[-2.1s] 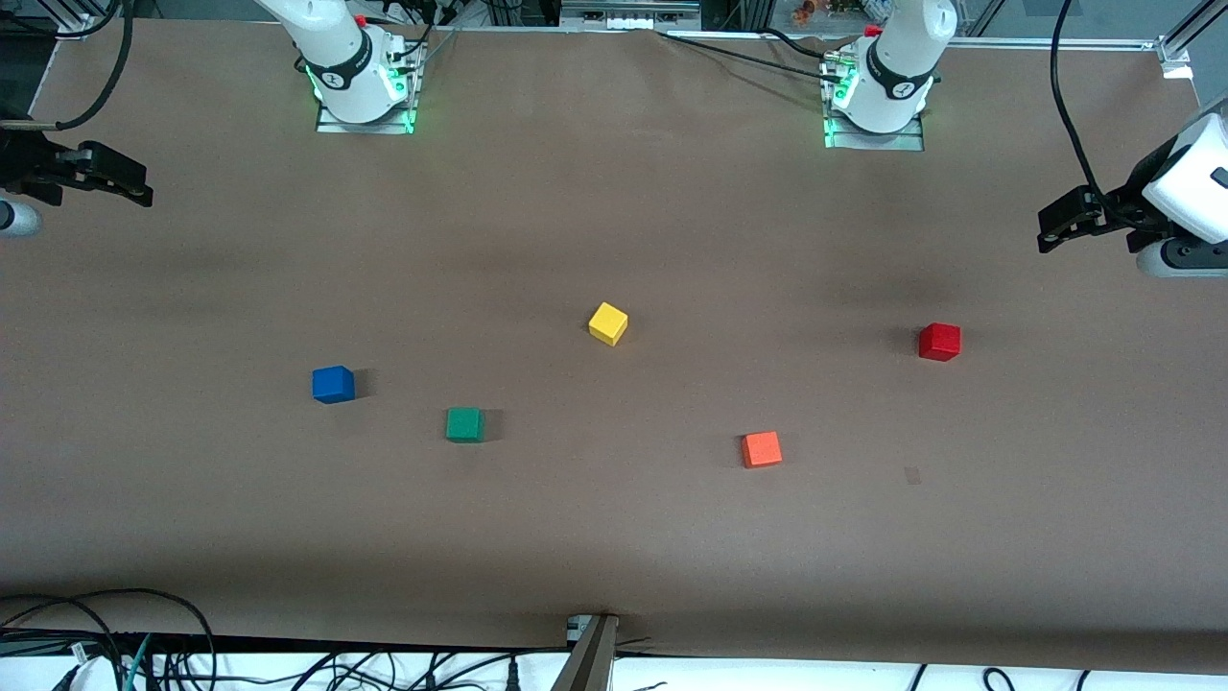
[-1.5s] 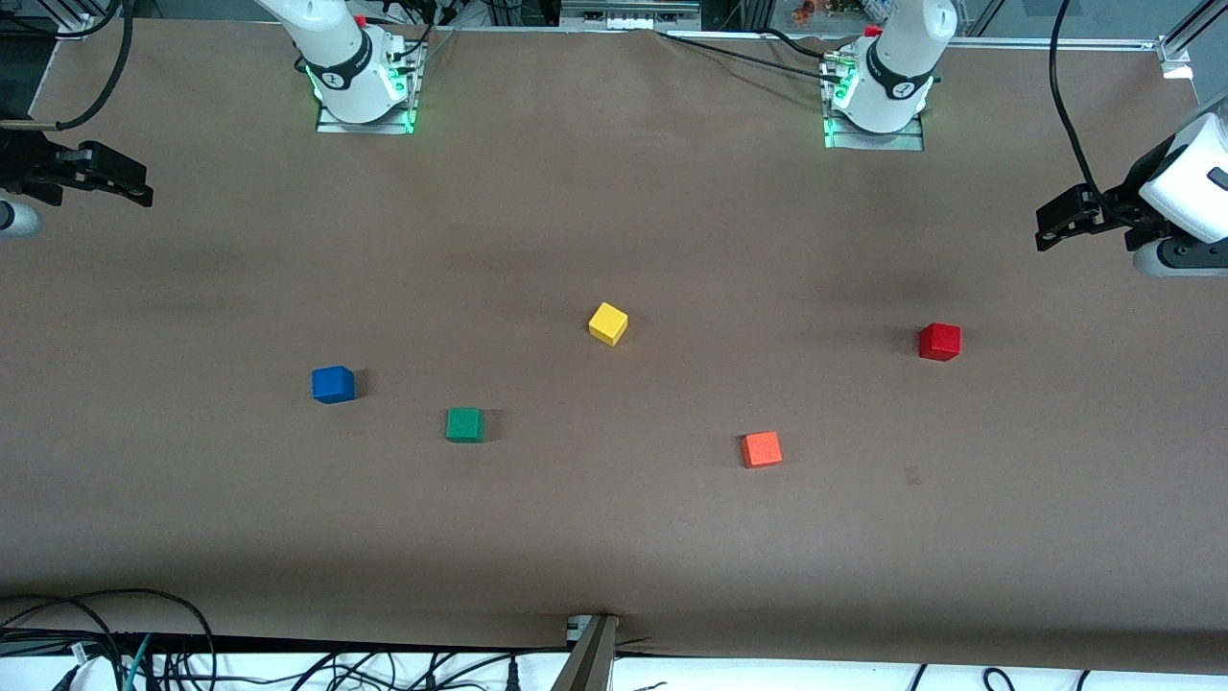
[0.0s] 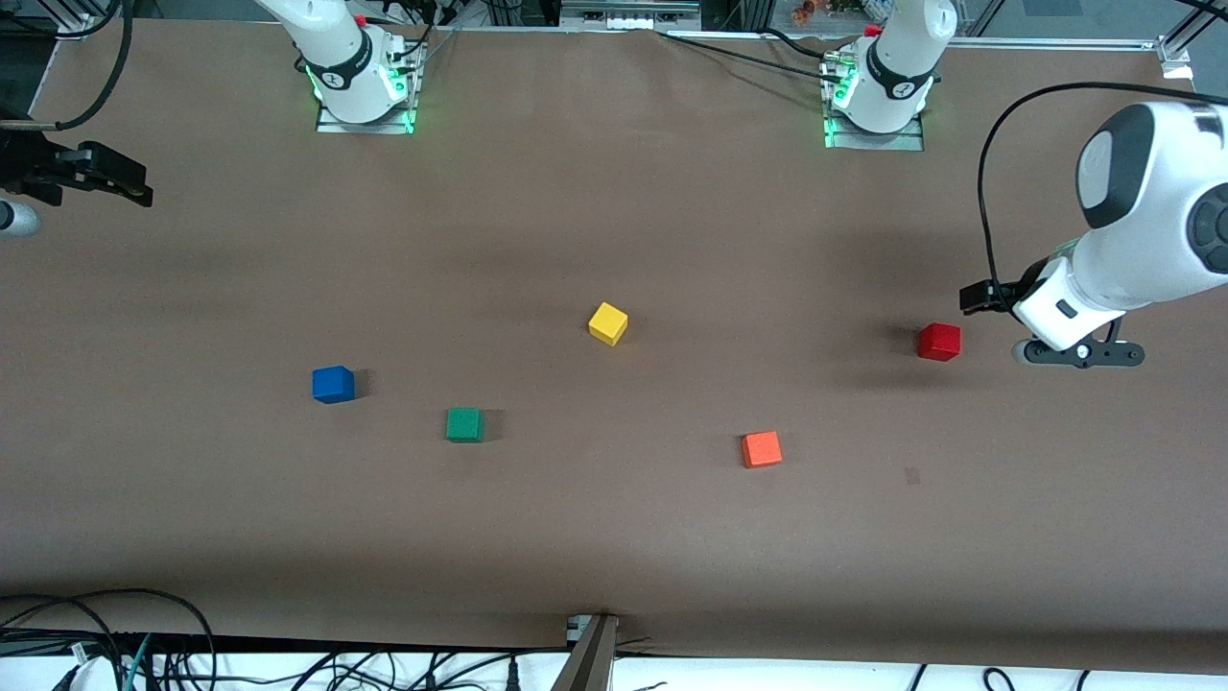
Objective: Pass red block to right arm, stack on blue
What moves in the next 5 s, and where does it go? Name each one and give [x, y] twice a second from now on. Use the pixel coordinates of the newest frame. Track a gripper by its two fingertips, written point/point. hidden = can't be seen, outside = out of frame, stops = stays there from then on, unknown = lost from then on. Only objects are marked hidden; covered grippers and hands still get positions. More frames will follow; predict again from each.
red block: [938, 342] [938, 342] [938, 342] [938, 342] [938, 342] [937, 342] [925, 349] [887, 367] [798, 371] [711, 360] [644, 344]
robot's left gripper: [968, 306]/[1033, 308] [950, 328]/[1009, 333] [938, 335]/[990, 341] [926, 339]/[976, 347] [919, 337]/[968, 346] [921, 336]/[950, 342] [925, 338]/[955, 349] [884, 355]/[908, 379] [790, 353]/[802, 386] [704, 343]/[712, 380] [632, 324]/[640, 361]
robot's right gripper: [63, 198]/[146, 199] [63, 198]/[146, 199] [63, 198]/[146, 199] [63, 198]/[146, 199] [63, 199]/[146, 199] [86, 209]/[165, 208] [111, 226]/[186, 224] [209, 249]/[264, 239] [329, 280]/[358, 274] [411, 331]/[414, 328] [500, 359]/[494, 356]

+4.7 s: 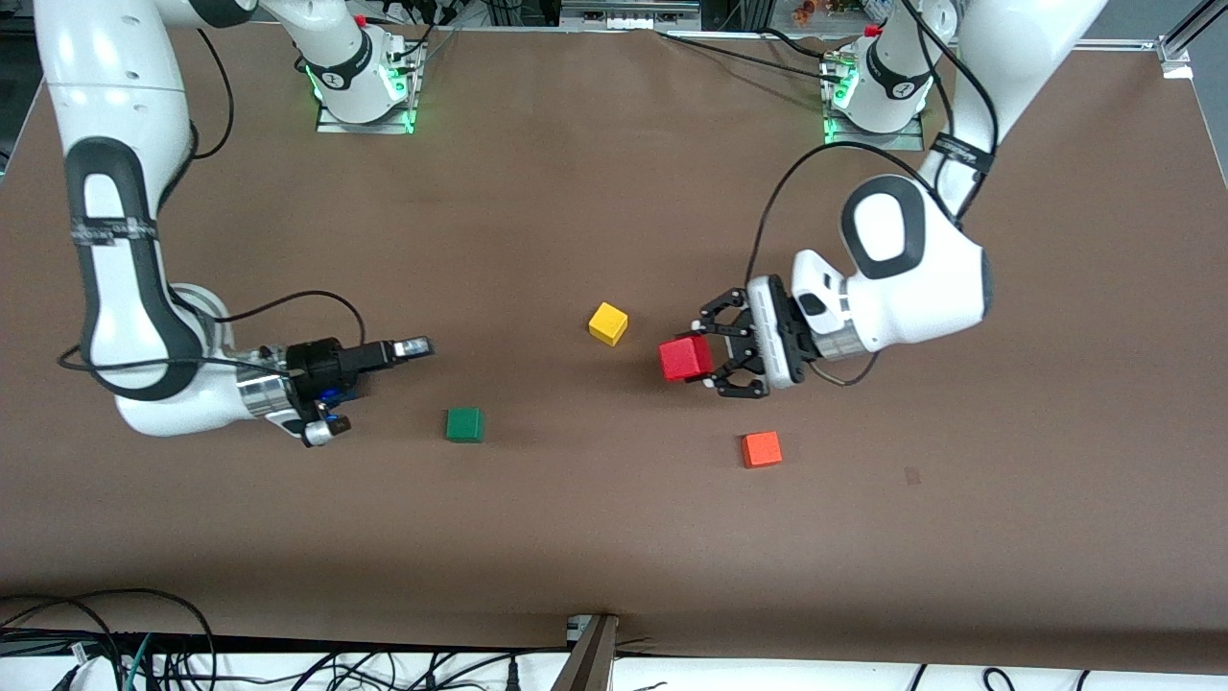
red block: [685, 359] [625, 338] [594, 342] [577, 344] [573, 346] [572, 347] [571, 348] [569, 350] [559, 353] [509, 364] [435, 370]
robot's left gripper: [680, 341]/[688, 378] [621, 320]/[629, 357] [584, 320]/[593, 357] [570, 327]/[579, 364] [567, 329]/[576, 366] [566, 330]/[576, 366] [566, 331]/[576, 368] [567, 321]/[582, 377] [575, 318]/[592, 381] [639, 301]/[649, 366] [718, 270]/[721, 332]
robot's right gripper: [435, 345]/[431, 342] [519, 357]/[511, 353] [548, 361]/[536, 354] [565, 349]/[547, 341] [576, 343]/[557, 336] [577, 343]/[562, 338] [576, 350]/[561, 345] [576, 351]/[564, 347] [569, 356]/[556, 352] [523, 372]/[517, 365] [411, 379]/[427, 365]

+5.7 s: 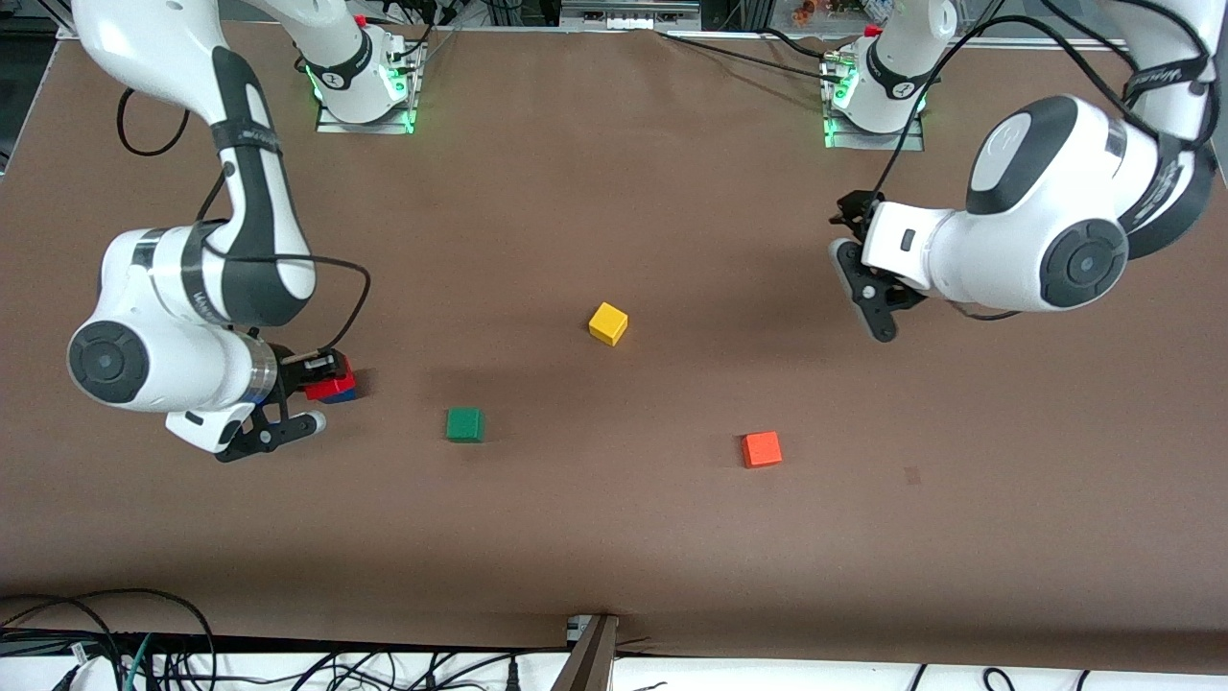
red block: [328, 376] [302, 366] [302, 363] [314, 364] [319, 369] stops
robot's left gripper: [837, 219]/[863, 276] [945, 240]/[1007, 286] [1078, 254]/[1162, 289] [1089, 253]/[1177, 270] [1061, 212]/[1147, 228] [1054, 220]/[1139, 236] [1053, 221]/[1138, 236] [1052, 221]/[1137, 235] [1051, 222]/[1135, 236] stops
robot's right gripper: [306, 385]/[340, 374] [270, 375]/[307, 368] [278, 370]/[314, 365] [292, 371]/[327, 366] [297, 376]/[331, 371] [300, 380]/[333, 375] [298, 380]/[332, 375] [297, 380]/[331, 375] [295, 380]/[331, 375] [273, 388]/[332, 380] [237, 369]/[303, 361]

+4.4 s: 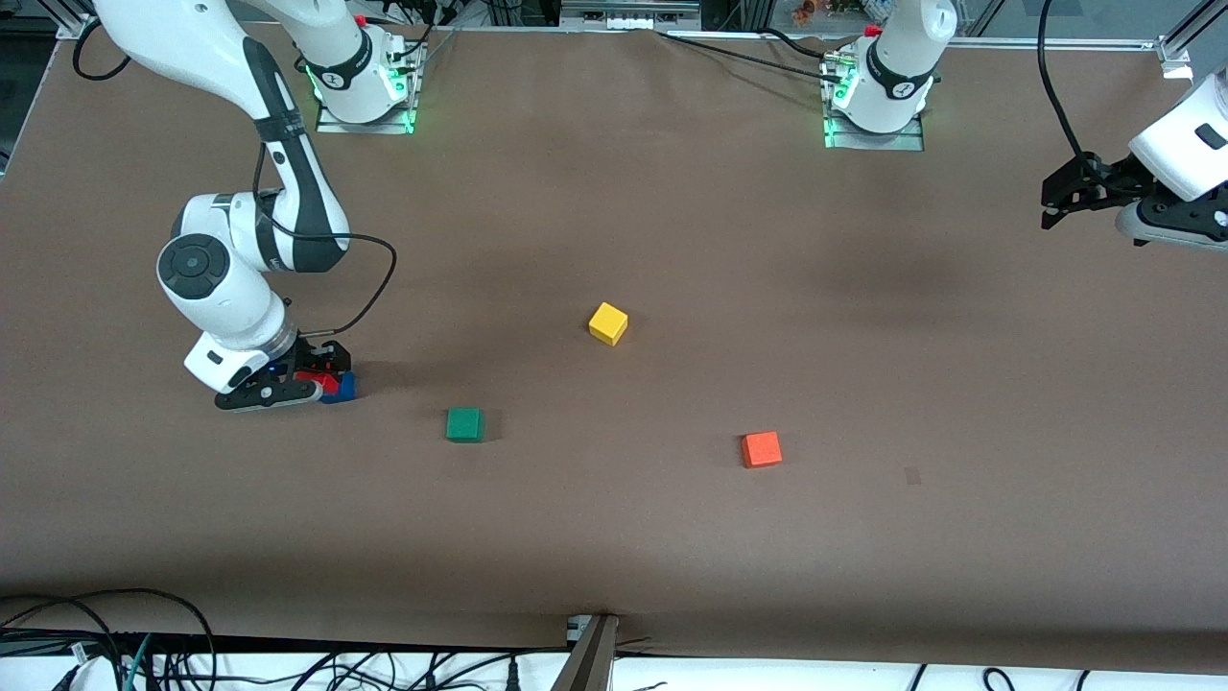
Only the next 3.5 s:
robot's right gripper: [277, 387]/[335, 379] [249, 378]/[313, 370] [193, 342]/[266, 335] [133, 302]/[207, 296] [102, 233]/[179, 223] [68, 198]/[151, 188] [76, 181]/[159, 173] [76, 183]/[158, 176]

